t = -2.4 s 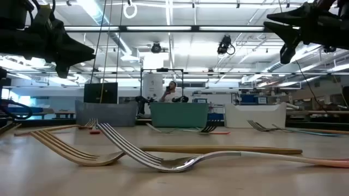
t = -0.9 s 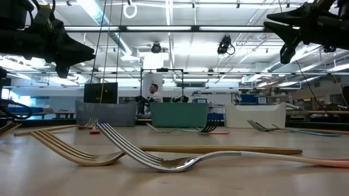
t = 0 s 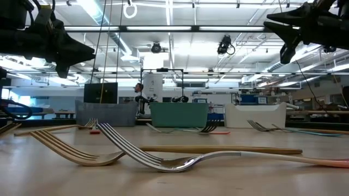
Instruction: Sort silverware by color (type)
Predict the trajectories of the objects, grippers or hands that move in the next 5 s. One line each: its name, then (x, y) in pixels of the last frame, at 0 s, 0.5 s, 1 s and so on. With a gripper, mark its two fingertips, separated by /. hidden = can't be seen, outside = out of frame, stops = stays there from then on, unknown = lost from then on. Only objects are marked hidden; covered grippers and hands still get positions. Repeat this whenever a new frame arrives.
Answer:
robot's left gripper: (95, 56)/(94, 52) (95, 54)/(95, 50) (95, 56)/(95, 51) (95, 56)/(96, 51) (92, 23)/(92, 17) (98, 23)/(99, 18) (102, 29)/(103, 25) (102, 29)/(103, 25) stops
robot's right gripper: (266, 19)/(264, 25) (261, 28)/(260, 34) (263, 24)/(262, 29) (271, 12)/(270, 18) (257, 3)/(257, 8) (236, 31)/(238, 35) (226, 62)/(230, 67) (272, 98)/(278, 101) (285, 116)/(292, 117) (292, 133)/(298, 133) (293, 136)/(294, 136)

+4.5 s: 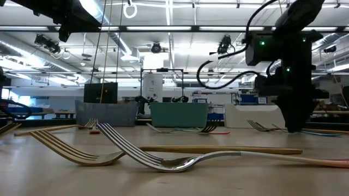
blue-handled fork: (294, 130) (292, 130) (285, 125) (227, 73) (211, 52) (201, 33) (205, 34) (214, 60) (230, 74) (251, 97) hidden
robot's left gripper: (101, 31)/(102, 27) (101, 32)/(102, 28) (101, 32)/(102, 28) (101, 32)/(102, 28) (101, 32)/(102, 28) (101, 32)/(102, 28) (100, 35)/(101, 31) (97, 39)/(99, 36) (98, 40)/(99, 37) (104, 46)/(106, 43) (111, 47)/(113, 44)
robot's right gripper: (292, 133)/(298, 133) (293, 136)/(294, 136) (284, 125)/(284, 125) (223, 72)/(223, 73) (205, 54)/(205, 54) (199, 31)/(199, 32) (202, 26)/(202, 26) (209, 56)/(209, 56) (233, 79)/(233, 79) (254, 100)/(255, 100) (256, 99)/(259, 98)

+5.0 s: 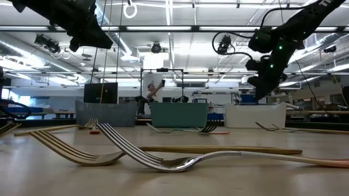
gold fork: (59, 128) (59, 128) (59, 128) (59, 128) (59, 128) (59, 125) (72, 103) (99, 70) (110, 66) (112, 85) (107, 104)
robot's left gripper: (111, 47)/(113, 44) (87, 71)/(90, 67) (72, 89)/(76, 87) (72, 114)/(79, 112) (63, 131)/(72, 132) (65, 129)/(66, 129) (77, 108)/(78, 108) (110, 66)/(111, 65) (115, 65)/(116, 65) (116, 85)/(116, 86) (112, 97)/(113, 97)
robot's right gripper: (256, 99)/(259, 98) (249, 82)/(252, 82) (249, 83)/(252, 83) (249, 84)/(252, 84) (249, 84)/(252, 84) (249, 84)/(252, 84) (249, 84)/(252, 84) (247, 81)/(250, 82) stops

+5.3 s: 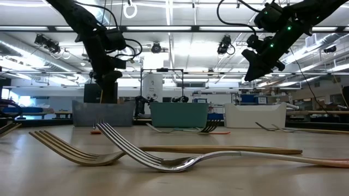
red-handled fork: (97, 127) (97, 127) (97, 127) (97, 127) (97, 127) (97, 127) (97, 127) (97, 128) (98, 123) (129, 85) (153, 66)
robot's left gripper: (111, 97)/(113, 98) (120, 75)/(122, 74) (113, 67)/(115, 65) (111, 66)/(116, 64) (106, 88)/(112, 88) (96, 116)/(103, 118) (96, 119)/(104, 120) (93, 131)/(100, 133) (98, 129)/(99, 129) (136, 78)/(136, 78) (160, 59)/(160, 59)
robot's right gripper: (245, 80)/(249, 81) (237, 76)/(239, 78) (240, 72)/(241, 75) (242, 76)/(246, 79) (242, 79)/(246, 81) (244, 82)/(247, 84) (243, 82)/(247, 84) (244, 82)/(247, 84) (244, 82)/(247, 84) (242, 81)/(245, 83) (233, 71)/(236, 74)

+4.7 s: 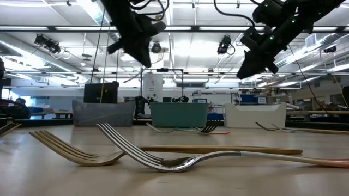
red-handled fork: (145, 70) (157, 64) (169, 84) hidden hidden hidden hidden hidden hidden hidden hidden
gold fork: (312, 130) (312, 130) (312, 130) (312, 130) (312, 130) (312, 130) (312, 130) (312, 130) (312, 130) (312, 130) (305, 120)
robot's left gripper: (150, 66)/(150, 66) (162, 57)/(163, 57) (174, 77)/(174, 77) (175, 92)/(176, 92) (174, 84)/(176, 83) (155, 77)/(157, 76) (163, 73)/(165, 71) (164, 72)/(167, 70) (169, 70)/(172, 68) stops
robot's right gripper: (237, 76)/(240, 78) (232, 71)/(235, 73) (232, 70)/(236, 72) (233, 70)/(236, 73) (233, 71)/(236, 73) (267, 96)/(271, 98) (295, 99)/(297, 102) (308, 110)/(309, 112) (304, 119)/(306, 119) (309, 135)/(310, 134) (296, 125)/(297, 125)

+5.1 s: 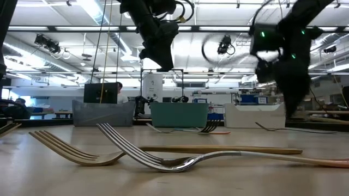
gold fork: (303, 117) (231, 57) (220, 39) (209, 21) (205, 18) (188, 33) (138, 69) (116, 86) (113, 88) hidden hidden
robot's left gripper: (169, 70)/(172, 68) (191, 53)/(194, 49) (207, 30)/(210, 24) (209, 23)/(212, 18) (209, 23)/(209, 22) (193, 40)/(193, 39) (128, 80)/(128, 80) (112, 92)/(112, 92) (106, 95)/(107, 95) (107, 92)/(110, 92) (118, 72)/(120, 72)
robot's right gripper: (288, 116)/(288, 117) (224, 52)/(224, 52) (207, 23)/(207, 23) (205, 14)/(205, 14) (204, 10)/(204, 11) (206, 12)/(208, 17) (211, 25)/(214, 29) (214, 30)/(216, 34) (215, 34)/(218, 38) stops

